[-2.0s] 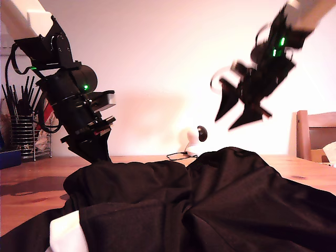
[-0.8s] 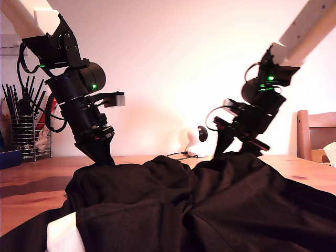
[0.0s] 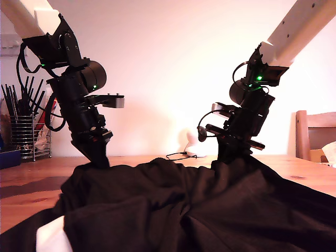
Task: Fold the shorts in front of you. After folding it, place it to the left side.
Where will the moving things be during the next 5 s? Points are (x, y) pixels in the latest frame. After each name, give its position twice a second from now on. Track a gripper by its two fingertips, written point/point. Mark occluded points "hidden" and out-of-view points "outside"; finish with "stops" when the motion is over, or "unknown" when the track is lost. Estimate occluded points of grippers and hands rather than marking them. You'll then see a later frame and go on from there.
black shorts with white trim: (176, 209) (172, 198) (169, 187) (168, 182) (168, 180) (168, 178) (166, 176) (164, 174) (166, 178) (168, 170) (169, 163)
robot's left gripper: (104, 171)/(105, 171) (102, 143)/(103, 144) (112, 107)/(112, 108) (107, 103)/(108, 104) (105, 112)/(106, 112) (105, 133)/(106, 133) (105, 134)/(106, 134) (104, 128)/(105, 128) (106, 135)/(107, 135) (103, 117)/(104, 117) (88, 119)/(89, 120)
robot's right gripper: (217, 171)/(219, 171) (217, 145)/(218, 145) (222, 135)/(223, 135) (218, 119)/(219, 119) (218, 119)/(219, 119) (219, 127)/(220, 127) (216, 130)/(217, 130) (208, 116)/(209, 116) (217, 147)/(218, 147) (234, 120)/(236, 120) (253, 108)/(254, 108)

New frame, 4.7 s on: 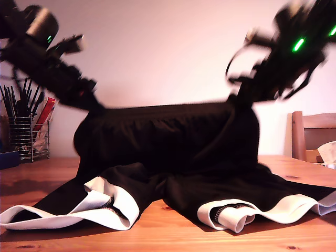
black shorts with white trim: (168, 165) (170, 162) (175, 162) (180, 166) (183, 175) (181, 193) (177, 207) stops
robot's left gripper: (98, 112)/(99, 112) (82, 110)/(83, 110) (82, 137)/(83, 137) (84, 133)/(85, 133) (87, 111)/(88, 111) (71, 154)/(72, 154) (66, 158)/(70, 158) (58, 168)/(75, 163) (84, 122)/(102, 114) (78, 131)/(80, 130) (71, 172)/(71, 172)
robot's right gripper: (240, 112)/(241, 112) (261, 113)/(263, 113) (284, 131)/(286, 132) (293, 120)/(295, 120) (313, 106)/(315, 107) (333, 147)/(335, 147) outside (314, 136)/(335, 146) (286, 90)/(298, 99) (252, 98)/(253, 98) (284, 159)/(284, 159)

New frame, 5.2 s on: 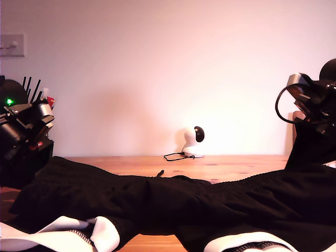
black shorts with white trim: (176, 209) (176, 209) (176, 207) (175, 209) (174, 213) (173, 216) (171, 216) (171, 215) (168, 215) (155, 214) (137, 212)
robot's left gripper: (66, 197)/(66, 196) (59, 207)/(59, 206) (72, 199)/(73, 199) (86, 189)/(86, 189) (67, 195)/(67, 194) (46, 207)/(46, 207) (36, 231)/(36, 231) (80, 187)/(80, 187) (125, 195)/(125, 194) (92, 206)/(92, 206) (52, 202)/(53, 202)
robot's right gripper: (287, 173)/(288, 173) (296, 190)/(297, 191) (275, 191)/(276, 191) (274, 183)/(274, 183) (300, 183)/(301, 184) (251, 149)/(251, 150) (250, 167)/(251, 167) (247, 166)/(248, 167) (244, 165)/(245, 166) (254, 170)/(254, 170) (243, 165)/(252, 168)

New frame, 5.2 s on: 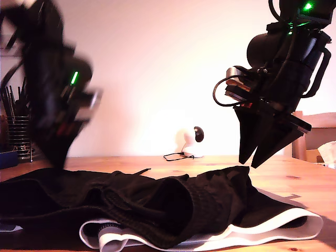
black shorts with white trim: (129, 210) (129, 210) (129, 210) (129, 210) (129, 210) (129, 210) (129, 210) (131, 210) (153, 212) (193, 212) (213, 211)
robot's left gripper: (60, 179)/(60, 179) (123, 145)/(126, 145) (157, 140)/(159, 140) (160, 138)/(163, 138) (169, 136)/(172, 135) (167, 159)/(169, 159) (160, 162)/(163, 161) (132, 160)/(134, 160) (126, 166)/(129, 166) (120, 181)/(122, 181) (122, 198)/(124, 198)
robot's right gripper: (242, 165)/(252, 168) (231, 158)/(253, 167) (223, 148)/(247, 155) (229, 172)/(270, 183) (221, 186)/(263, 199) (214, 193)/(250, 205) (239, 204)/(249, 206) (253, 207)/(255, 208) (274, 209)/(276, 209) outside outside

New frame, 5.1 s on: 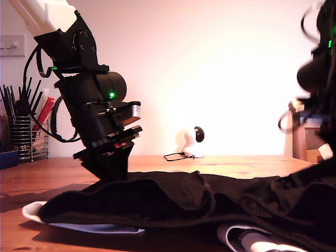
black shorts with white trim: (215, 211) (228, 208) (242, 200) (245, 196) (249, 192) (254, 192) (258, 192) (262, 192) (263, 192) (262, 185) (251, 179)
robot's left gripper: (124, 198)/(126, 198) (142, 199)/(144, 199) (168, 197)/(171, 196) (204, 195)/(206, 194) (232, 212)/(236, 211) (272, 208)/(275, 206) (223, 178)/(226, 176) (180, 186)/(181, 186) (173, 209)/(173, 209) (193, 206)/(194, 206) (198, 209)/(198, 209)
robot's right gripper: outside (295, 158)/(297, 159) (234, 103)/(236, 104) (224, 100)/(226, 101) (234, 100)/(236, 101) (255, 80)/(256, 82) (252, 79)/(254, 81) (249, 78)/(250, 79) (249, 78)/(251, 79) (224, 68)/(225, 69) (193, 62)/(194, 64)

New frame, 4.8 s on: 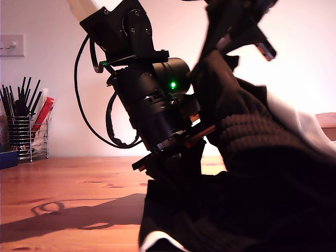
black shorts with white trim: (257, 176) (242, 184) (236, 190) (231, 196) (225, 201) (218, 203) (211, 203) (206, 203) stops
robot's left gripper: (206, 209)/(206, 209) (177, 203)/(177, 203) (135, 136)/(136, 136) (95, 144)/(95, 144) (56, 148)/(56, 148) (55, 142)/(55, 142) (61, 140)/(61, 140) (88, 130)/(88, 130) (128, 132)/(128, 132) (163, 153)/(163, 153) (167, 179)/(168, 179)
robot's right gripper: (200, 64)/(201, 65) (188, 61)/(189, 63) (172, 58)/(174, 59) (162, 88)/(163, 90) (136, 138)/(138, 139) (106, 180)/(108, 181) (94, 164)/(110, 174) (109, 133)/(125, 145) (168, 135)/(172, 137) (184, 141)/(185, 141) (187, 156)/(188, 156)

